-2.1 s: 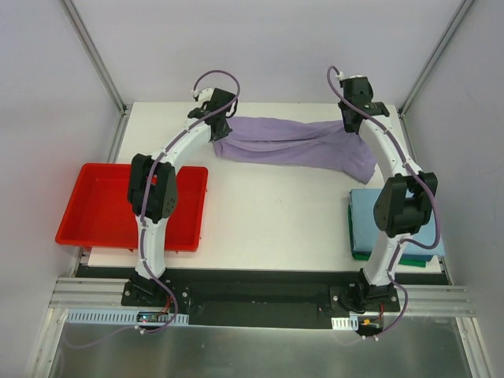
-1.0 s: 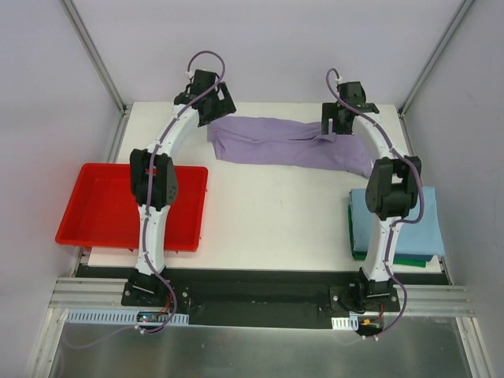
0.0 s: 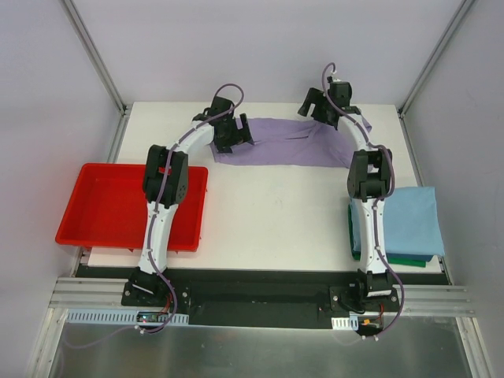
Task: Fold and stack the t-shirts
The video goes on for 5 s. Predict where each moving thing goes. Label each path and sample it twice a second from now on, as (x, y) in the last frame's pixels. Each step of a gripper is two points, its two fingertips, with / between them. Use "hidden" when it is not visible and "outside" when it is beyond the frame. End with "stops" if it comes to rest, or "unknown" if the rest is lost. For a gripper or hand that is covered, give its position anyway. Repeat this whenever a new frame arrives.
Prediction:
purple t-shirt: (294, 143) (291, 146) (289, 152) (289, 161) (289, 161) (289, 163) (288, 168) stops
robot's left gripper: (232, 151)/(253, 144) (229, 157)/(251, 149) (235, 170)/(257, 164) (242, 198)/(266, 193) (251, 181)/(275, 180) (244, 184)/(266, 180) (286, 207)/(308, 206) (272, 179)/(292, 176) (292, 176)/(310, 174) (297, 185)/(315, 184) (294, 186)/(312, 186)
robot's right gripper: (300, 112)/(318, 118) (304, 119)/(324, 123) (304, 132)/(324, 138) (280, 124)/(300, 125) (308, 149)/(331, 154) (302, 144)/(322, 150) (289, 118)/(306, 124) (304, 190)/(329, 189) (305, 230)/(319, 231) (307, 227)/(315, 228) (307, 226)/(308, 226)

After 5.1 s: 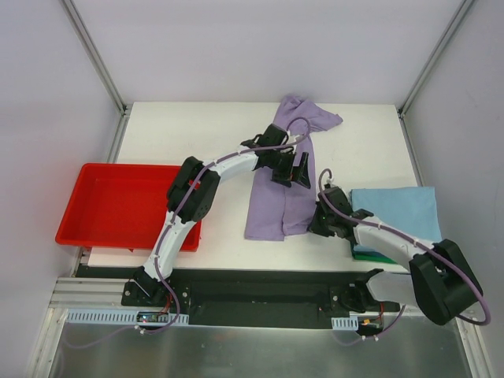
purple t-shirt: (288, 168) (289, 175) (284, 181) (284, 181) (288, 186) (288, 187) (287, 189) (287, 190) (286, 198) (288, 191) (291, 175)
robot's left gripper: (293, 186)/(311, 186) (291, 187)/(310, 188) (282, 202)/(301, 207) (229, 227)/(253, 227) (226, 243)/(247, 241) (237, 250)/(238, 250) (237, 252)/(237, 252) (236, 251)/(237, 251) (232, 259)/(233, 259) (246, 235)/(246, 235) (260, 177)/(260, 177)
robot's right gripper: (308, 229)/(309, 229) (311, 252)/(316, 254) (304, 233)/(326, 238) (267, 247)/(287, 242) (274, 267)/(294, 258) (286, 266)/(309, 258) (286, 273)/(303, 273) (292, 274)/(292, 274) (296, 289)/(296, 289) (296, 259)/(296, 259) (313, 203)/(313, 203)

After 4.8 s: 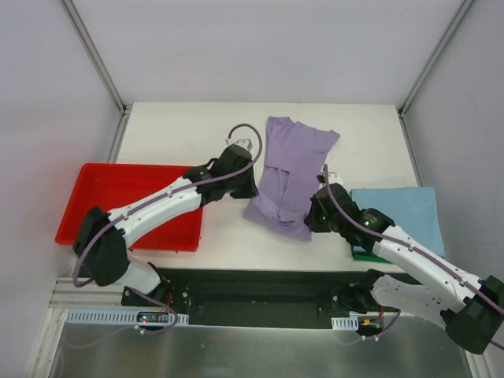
purple t-shirt: (291, 176) (291, 172) (291, 172) (291, 172) (291, 172) (291, 172) (291, 172) (291, 172) (292, 172) (293, 172) (271, 193)
robot's left gripper: (257, 193)/(257, 193) (263, 165)/(264, 165) (262, 164)/(263, 164) (253, 164)/(275, 162) (226, 189)/(250, 185) (223, 204)/(247, 200) (231, 205)/(253, 200) (245, 206)/(258, 202) (255, 202)/(255, 202) (252, 203)/(253, 203) (223, 192)/(223, 192)
robot's right gripper: (307, 221)/(307, 221) (320, 192)/(320, 192) (316, 186)/(316, 186) (309, 176)/(326, 179) (284, 191)/(307, 190) (282, 165)/(305, 167) (297, 180)/(321, 175) (294, 221)/(311, 202) (303, 226)/(313, 212) (305, 225)/(306, 224) (272, 244)/(272, 244)

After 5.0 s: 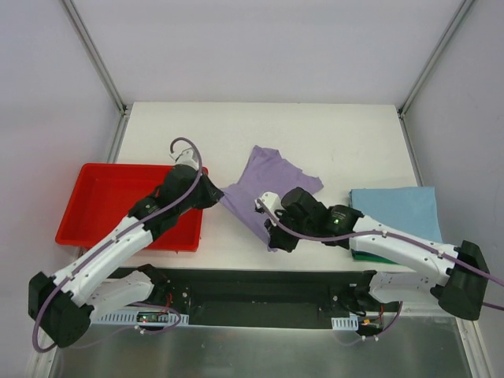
purple t-shirt: (269, 195) (262, 197) (263, 193) (265, 192) (265, 192) (265, 192) (268, 197) (272, 205) stops
robot's left gripper: (220, 192)/(221, 192) (224, 175)/(225, 175) (241, 156)/(242, 156) (247, 155)/(248, 155) (238, 155)/(261, 152) (259, 159)/(280, 157) (248, 173)/(269, 168) (240, 178)/(265, 176) (232, 210)/(251, 208) (245, 227)/(252, 226) (249, 227)/(249, 227)
robot's right gripper: (270, 245)/(270, 245) (280, 219)/(280, 219) (297, 193)/(297, 193) (301, 188)/(304, 187) (297, 185)/(320, 185) (276, 185)/(294, 189) (280, 178)/(298, 183) (302, 171)/(324, 171) (298, 195)/(319, 198) (294, 201)/(316, 206) (292, 191)/(312, 195)

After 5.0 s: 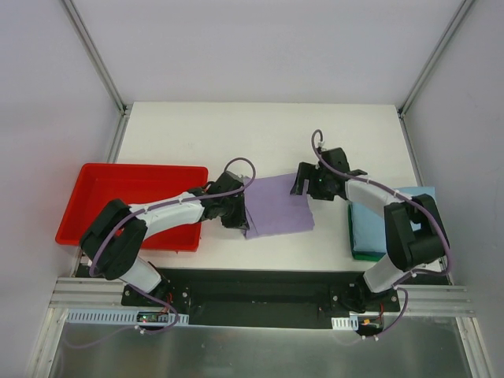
robot's left gripper: (249, 227)/(249, 227) (247, 229)/(247, 228) (246, 229)/(247, 229) (242, 232)/(243, 232) (234, 237)/(240, 236) (240, 205)/(264, 204) (237, 225)/(261, 226) (232, 245)/(244, 245) (241, 239)/(244, 239) (242, 239)/(242, 239) (236, 240)/(237, 240)
robot's right gripper: (292, 192)/(312, 196) (292, 181)/(308, 183) (291, 176)/(303, 175) (300, 176)/(300, 176) (296, 175)/(303, 175) (293, 171)/(317, 171) (293, 223)/(314, 225) (295, 230)/(311, 231) (297, 230)/(307, 230) (304, 230)/(304, 230) (310, 233)/(310, 233)

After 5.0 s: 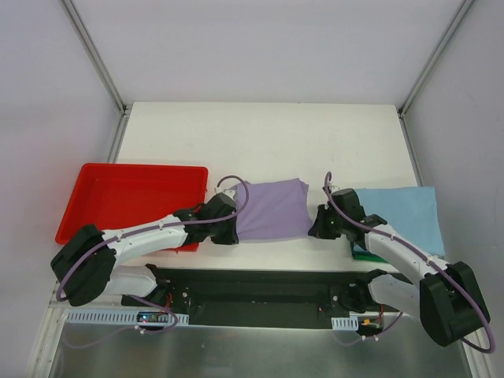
purple t-shirt: (271, 210) (273, 216) (276, 219) (276, 219) (276, 219) (277, 219) (278, 219) (276, 219) (278, 218) (315, 202) (361, 191)
robot's left gripper: (236, 240)/(237, 240) (237, 248)/(238, 248) (228, 252)/(240, 254) (249, 202)/(275, 204) (243, 204)/(267, 202) (247, 202)/(270, 200) (232, 209)/(256, 207) (218, 216)/(243, 213) (207, 214)/(233, 210) (203, 207)/(229, 203) (201, 198)/(228, 194)
robot's right gripper: (310, 233)/(310, 233) (314, 236)/(314, 236) (307, 237)/(324, 239) (299, 197)/(322, 200) (283, 191)/(303, 198) (290, 190)/(312, 192) (294, 205)/(318, 204) (291, 211)/(310, 210) (296, 210)/(297, 210) (327, 186)/(328, 186) (367, 174)/(368, 174)

